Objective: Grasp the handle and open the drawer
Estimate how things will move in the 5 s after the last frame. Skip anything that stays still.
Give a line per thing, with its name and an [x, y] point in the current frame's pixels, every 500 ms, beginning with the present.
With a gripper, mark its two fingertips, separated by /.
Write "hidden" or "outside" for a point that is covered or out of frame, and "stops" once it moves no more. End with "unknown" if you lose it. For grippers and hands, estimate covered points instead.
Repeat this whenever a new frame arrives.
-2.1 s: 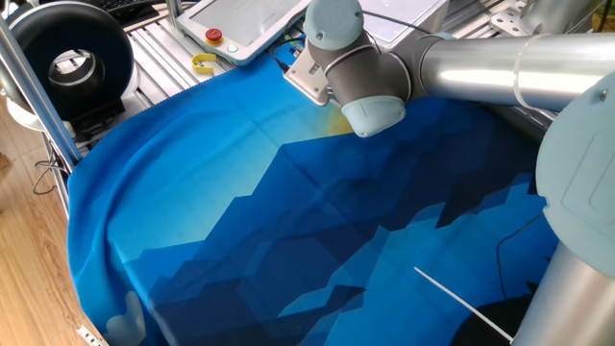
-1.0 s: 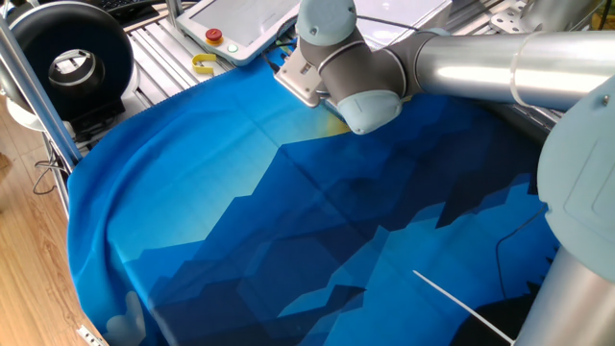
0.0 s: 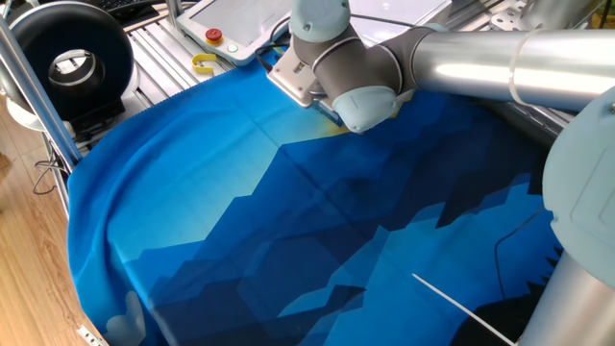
white plastic drawer: [368, 83] [365, 86] [363, 88] [361, 90] [359, 92] stops
gripper: [318, 104]/[316, 102] [314, 108]/[312, 106] [312, 111]/[309, 109] [310, 113]/[307, 111] [308, 115]/[305, 113] [305, 119]/[302, 117] [304, 119]/[301, 117] [305, 118]/[303, 116] [306, 119]/[304, 116] [304, 123]/[302, 120] [303, 125]/[300, 123]

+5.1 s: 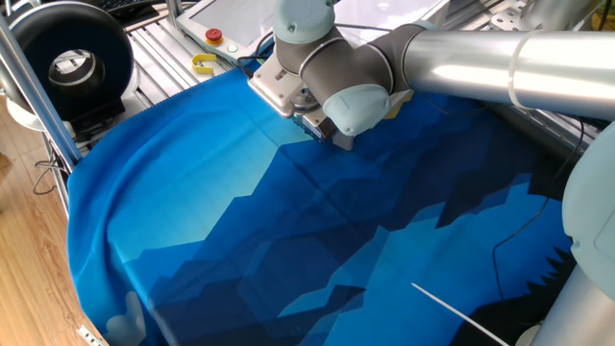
gripper: [303, 125]/[300, 123] [302, 126]/[300, 124] [301, 126]/[298, 124] [301, 129]/[299, 127] [297, 131]/[295, 129] [294, 132]/[292, 130] [297, 132]/[294, 130] [303, 137]/[287, 123] [311, 144]/[278, 117] [312, 134]/[296, 121] [312, 127]/[306, 121]

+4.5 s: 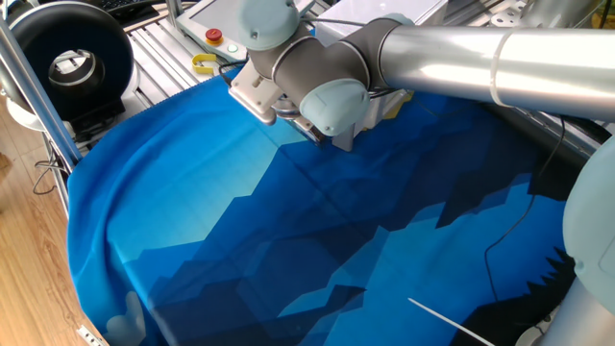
white plastic drawer: [357, 98] [358, 98] [359, 97] [359, 97] [358, 99] [357, 102] [354, 105] [349, 108] [346, 110] [344, 112] [342, 114]
gripper: [312, 134]/[296, 121] [312, 127]/[305, 121] [310, 121]/[307, 119] [309, 121]/[306, 119] [307, 126]/[305, 124] [307, 125]/[304, 123] [302, 130]/[300, 128] [295, 136]/[293, 133] [293, 136]/[291, 133] [290, 135]/[288, 133] [287, 138]/[285, 136]

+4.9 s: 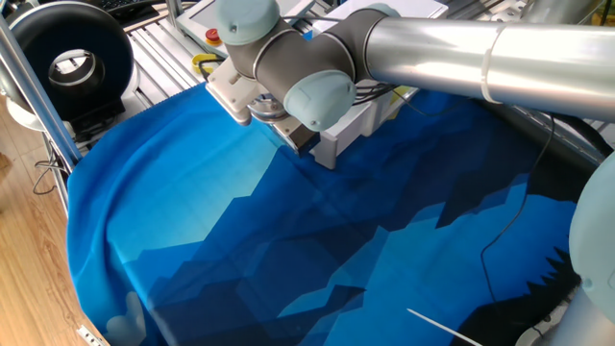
white plastic drawer: [342, 113] [340, 116] [338, 117] [336, 119] [335, 121] [333, 123] [333, 124] stops
gripper: [288, 137]/[286, 135] [285, 139]/[283, 137] [283, 141]/[281, 139] [281, 143]/[279, 141] [280, 144]/[278, 142] [278, 148]/[276, 145] [277, 150]/[275, 147] [277, 152]/[275, 149] [277, 152]/[275, 150] [276, 153]/[274, 150] [274, 164]/[252, 143]

